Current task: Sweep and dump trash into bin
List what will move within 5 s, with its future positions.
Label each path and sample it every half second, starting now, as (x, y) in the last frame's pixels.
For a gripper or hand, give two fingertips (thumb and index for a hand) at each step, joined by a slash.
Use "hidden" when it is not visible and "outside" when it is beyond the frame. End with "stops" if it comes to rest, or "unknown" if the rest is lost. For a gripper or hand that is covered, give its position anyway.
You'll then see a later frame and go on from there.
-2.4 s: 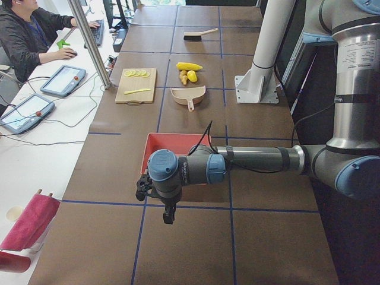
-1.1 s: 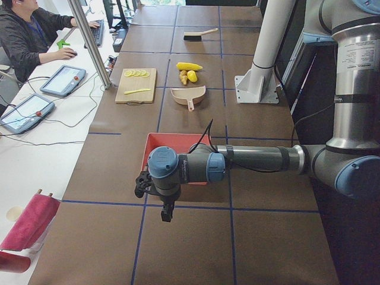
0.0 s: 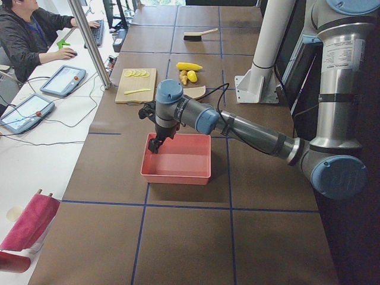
human hand on the left: (72, 51)/(77, 53) (72, 51)/(77, 53) (72, 51)/(77, 53) (72, 51)/(77, 53) (72, 51)/(77, 53) (70, 48)/(76, 49) (67, 37)/(71, 34) (66, 34)/(70, 31) outside outside outside
human hand on the right: (96, 27)/(100, 25) (94, 28)/(98, 26) (93, 29)/(96, 27) (91, 30)/(94, 28) (75, 18)/(77, 15) (59, 8)/(59, 3) (46, 5)/(43, 1) (40, 4)/(36, 1) (47, 22)/(46, 20) (53, 40)/(56, 39) outside
robot's left gripper: (156, 154)/(170, 141) (162, 128)/(178, 118) (167, 103)/(182, 97) (170, 96)/(186, 91) (171, 94)/(187, 90) (171, 94)/(187, 91) (171, 94)/(187, 91) (171, 94)/(187, 90) (172, 94)/(188, 90) (178, 97)/(193, 95) (183, 99)/(198, 97)
robot's right gripper: (192, 1)/outside (192, 2)/outside (191, 5)/(191, 1) (190, 13)/(192, 9) (198, 26)/(200, 22) (206, 33)/(207, 28) (208, 36)/(209, 30) (209, 36)/(209, 34) (209, 35)/(209, 33) (207, 33)/(208, 31) (204, 34)/(205, 33)

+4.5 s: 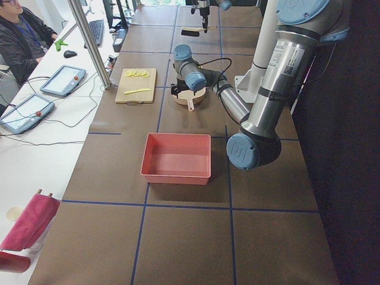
wooden hand brush with black bristles: (194, 31) (193, 32) (191, 33) (191, 33) (191, 33) (191, 33) (191, 33) (191, 33) (191, 36) (192, 41) (192, 47)
human hand on the left: outside outside outside outside (41, 62)/(43, 64) outside (39, 64)/(40, 66) (37, 64)/(38, 67) (32, 67)/(34, 70) (28, 73)/(29, 76) (24, 76)/(25, 80)
human hand on the right: (53, 40)/(56, 39) outside outside (50, 41)/(54, 42) (47, 40)/(51, 41) (48, 42)/(51, 43) (49, 42)/(52, 44) (43, 48)/(47, 51) (35, 57)/(39, 61) (31, 66)/(32, 70) (28, 72)/(27, 76)
robot's left gripper: (178, 97)/(193, 95) (183, 99)/(198, 97) (182, 100)/(197, 99) (185, 103)/(199, 102) (184, 105)/(198, 105) (184, 107)/(197, 107) (186, 109)/(195, 109) (188, 108)/(193, 108) stops
robot's right gripper: (207, 33)/(208, 31) (204, 34)/(205, 33) (204, 35)/(205, 33) (204, 35)/(204, 34) (204, 35)/(204, 34) (204, 35)/(204, 34) (204, 35)/(204, 34) (204, 35)/(204, 34) (204, 36)/(204, 34) (204, 41)/(204, 40) (207, 47)/(207, 45)

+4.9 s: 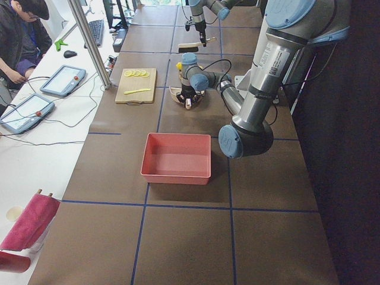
wooden hand brush with black bristles: (192, 46) (193, 52) (193, 58) (194, 63) (194, 68) (194, 72) (193, 76) (192, 78) (190, 79) stops
yellow corn cob: (189, 66) (189, 67) (189, 67) (189, 70) (189, 75) (189, 80) (189, 84) (189, 87) stops
human hand on the left: (24, 77)/(26, 81) (24, 72)/(25, 76) (23, 67)/(24, 71) (26, 65)/(27, 68) (32, 65)/(34, 68) (35, 64)/(38, 67) stops
human hand on the right: (27, 73)/(26, 78) (31, 65)/(32, 70) (35, 57)/(38, 62) (38, 53)/(42, 57) stops
robot's right gripper: (206, 46)/(206, 45) (209, 51)/(209, 49) (208, 57)/(208, 54) (207, 62)/(207, 60) (209, 66)/(209, 64) (210, 72)/(209, 69) (209, 76)/(209, 73) (208, 78)/(208, 75) (207, 81)/(206, 79) stops

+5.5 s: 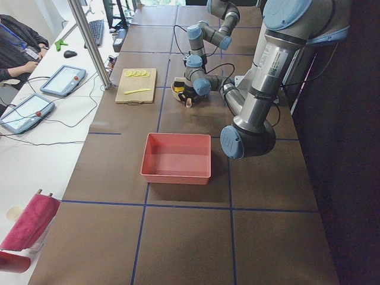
wooden hand brush with black bristles: (189, 80) (187, 75) (184, 70) (181, 65) (181, 60) (180, 57) (179, 54) (180, 54) (180, 54) (180, 54) (182, 46)
beige dustpan: (188, 93) (189, 93) (190, 92) (191, 92) (192, 92) (194, 90) (196, 87) (196, 85) (196, 84) (196, 82) (190, 78)
yellow corn cob: (187, 89) (188, 89) (189, 88) (189, 88) (191, 87) (193, 85) (194, 83) (195, 81) (195, 79) (195, 78) (187, 74)
yellow lemon-like toy food: hidden hidden hidden hidden hidden hidden (205, 80) (205, 80) (205, 79) (205, 79) (199, 74)
robot's left gripper: (186, 106)/(191, 106) (186, 106)/(191, 107) (187, 107)/(192, 108) (188, 106)/(193, 106) (190, 105)/(195, 105) (193, 103)/(198, 103) (195, 99)/(200, 98) (195, 98)/(200, 97) (195, 97)/(200, 96) (194, 94)/(199, 93) (192, 90)/(197, 89)
robot's right gripper: (207, 84)/(207, 82) (208, 83)/(207, 81) (207, 79)/(207, 77) (201, 67)/(201, 66) (199, 62)/(199, 61) (197, 57)/(198, 56) (196, 55)/(196, 54) (196, 55)/(196, 54) (197, 57)/(197, 55) (197, 55)/(197, 54) (197, 49)/(198, 47)

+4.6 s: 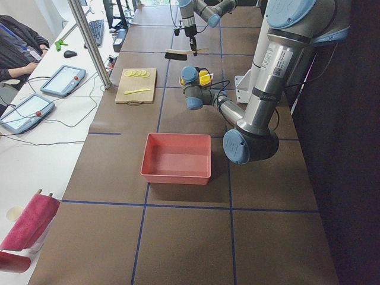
wooden hand brush with black bristles: (180, 54) (183, 43) (184, 34) (187, 30) (191, 29) (194, 32) (197, 36) stops
beige dustpan: (197, 81) (187, 77) (180, 76) (176, 81) (173, 87) (171, 90) (169, 92) (170, 102) (170, 111) (170, 121) (170, 134)
yellow corn cob: (195, 77) (185, 73) (177, 73) (172, 77) (169, 83) (167, 85) (166, 87) (165, 97) (165, 106) (165, 116) (164, 128)
yellow lemon-like toy food: (205, 79) (196, 73) (191, 70) (187, 74) (183, 81) (181, 83) (180, 85) (181, 93) (181, 102) (182, 111) (181, 123)
tan ginger root: hidden hidden hidden (177, 84) (175, 90) (173, 92) (172, 94) (174, 105) (175, 115) (177, 125) (177, 138)
human hand on the right: (42, 53)/(43, 57) (42, 53)/(43, 57) (30, 41)/(29, 41) (15, 29)/(12, 24) (9, 24)/(5, 18) stops
robot's left gripper: (194, 93)/(199, 92) (189, 90)/(194, 89) (181, 91)/(186, 90) (183, 95)/(189, 94) (184, 102)/(190, 100) (182, 104)/(188, 102) (182, 106)/(188, 103) (181, 106)/(187, 104) (185, 118)/(191, 115) (192, 139)/(197, 135) (201, 156)/(206, 151)
robot's right gripper: (197, 54)/(197, 52) (198, 46)/(198, 45) (199, 36)/(199, 35) (200, 32)/(200, 30) (204, 30)/(204, 28) (208, 32)/(208, 30) (210, 35)/(210, 33) (211, 36)/(210, 30) (204, 26)/(205, 20) (200, 21)/(202, 15) (199, 19)/(201, 14)

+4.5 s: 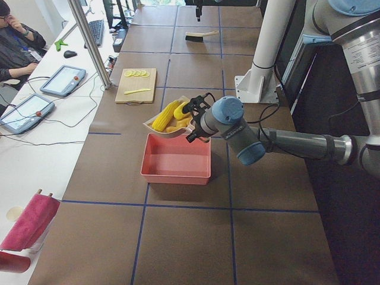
beige dustpan: (170, 121) (170, 133) (170, 146) (170, 156) (169, 166) (168, 173) (167, 174) (165, 169) (164, 165) (160, 146) (157, 125)
yellow corn cob: (165, 116) (164, 128) (162, 140) (162, 150) (163, 156) (164, 162) (165, 163) (166, 167) (167, 172) stops
yellow lemon-like toy food: (182, 111) (181, 123) (180, 135) (180, 146) (180, 156) (180, 165) (179, 165) (173, 158) (168, 150) stops
tan ginger root: (177, 125) (177, 137) (177, 150) (177, 160) (176, 167) (176, 172) hidden hidden (169, 159) stops
human hand on the right: (9, 22)/(5, 17) (9, 22)/(6, 17) (9, 23)/(6, 18) (12, 20)/(8, 15) (17, 13)/(14, 8) (21, 8)/(18, 2) (21, 8)/(18, 2) (14, 12)/(10, 6) (7, 15)/(3, 10) (5, 17)/(1, 11) (4, 19)/(0, 13)
robot's left gripper: (191, 139)/(197, 134) (201, 156)/(206, 151) (195, 164)/(200, 159) (193, 177)/(198, 173) (190, 184)/(196, 181) (187, 186)/(193, 184) (184, 186)/(191, 185) (183, 177)/(190, 177) (181, 174)/(188, 174) (178, 166)/(186, 167) (172, 133)/(180, 135)
robot's right gripper: (200, 21)/(202, 15) (199, 19)/(201, 14) (199, 19)/(201, 13) (199, 19)/(201, 13) (199, 19)/(201, 13) (199, 18)/(201, 13) (196, 14)/(199, 9) (195, 12)/(197, 7) stops

